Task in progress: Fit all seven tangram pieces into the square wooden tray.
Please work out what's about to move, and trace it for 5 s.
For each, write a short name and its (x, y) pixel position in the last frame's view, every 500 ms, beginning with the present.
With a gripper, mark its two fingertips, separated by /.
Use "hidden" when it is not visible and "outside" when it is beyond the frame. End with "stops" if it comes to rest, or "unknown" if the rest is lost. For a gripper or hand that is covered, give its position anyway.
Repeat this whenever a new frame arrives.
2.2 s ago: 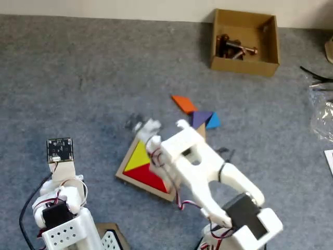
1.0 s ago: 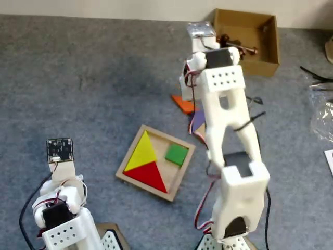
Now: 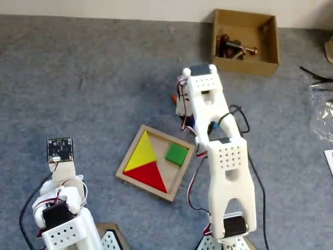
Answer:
right gripper: (188, 125)/(210, 128) (190, 125)/(212, 129) (193, 129)/(211, 129) (195, 130)/(211, 128) (194, 129)/(210, 127) (192, 129)/(210, 128) (190, 134)/(210, 132) (189, 143)/(211, 136) (189, 141)/(211, 135) (189, 139)/(209, 133) (192, 138)/(210, 134)

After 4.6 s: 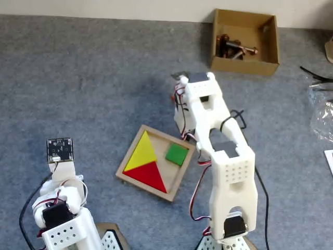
tan wooden triangle: hidden (199, 137) (199, 137) (199, 137) (199, 136) (198, 136) (196, 136) (196, 131) (193, 142) (180, 161) (171, 178)
right gripper: (189, 139)/(209, 133) (193, 137)/(210, 134) (193, 138)/(209, 134) (192, 138)/(207, 134) (191, 137)/(206, 133) (189, 136)/(204, 132) (187, 139)/(202, 133) (184, 133)/(201, 128) (181, 143)/(198, 138) (168, 161)/(186, 156) (162, 175)/(178, 171)

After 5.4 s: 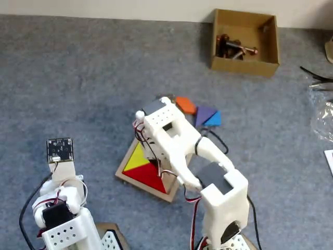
right gripper: (158, 168)/(178, 170) (161, 171)/(179, 173) (163, 174)/(180, 176) (164, 176)/(180, 177) (159, 179)/(176, 180) stops

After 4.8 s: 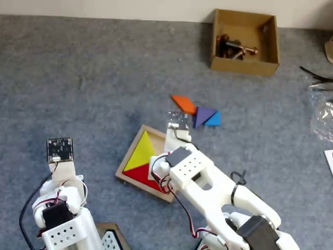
right gripper: (160, 179)/(178, 180) (160, 179)/(178, 180) (161, 178)/(178, 180) (168, 175)/(184, 175) (177, 172)/(190, 168) (175, 176)/(185, 170) (170, 179)/(177, 171) stops

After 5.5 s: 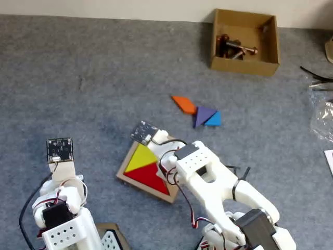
right gripper: (171, 179)/(176, 173) (170, 183)/(175, 178) (168, 185)/(174, 179) (168, 181)/(174, 175) (173, 168)/(178, 162) (176, 158)/(182, 153) (173, 165)/(179, 159) (169, 176)/(174, 170) (168, 182)/(173, 176) (174, 175)/(180, 170) (180, 167)/(186, 163)

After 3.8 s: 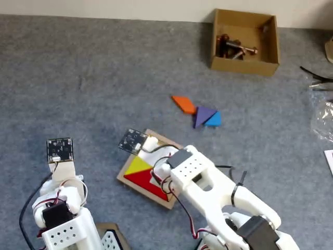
orange parallelogram: (184, 105) (184, 105) (184, 105) (184, 105) hidden hidden (183, 105) (183, 105) (182, 105) (176, 99) (174, 99)
right gripper: (166, 185)/(171, 179) (172, 178)/(177, 172) (178, 170)/(184, 166) (184, 163)/(190, 159) (178, 134)/(186, 130) (184, 118)/(193, 116) (187, 115)/(200, 112) (193, 116)/(209, 113) (197, 114)/(215, 111) (195, 118)/(215, 114) (193, 117)/(213, 112)

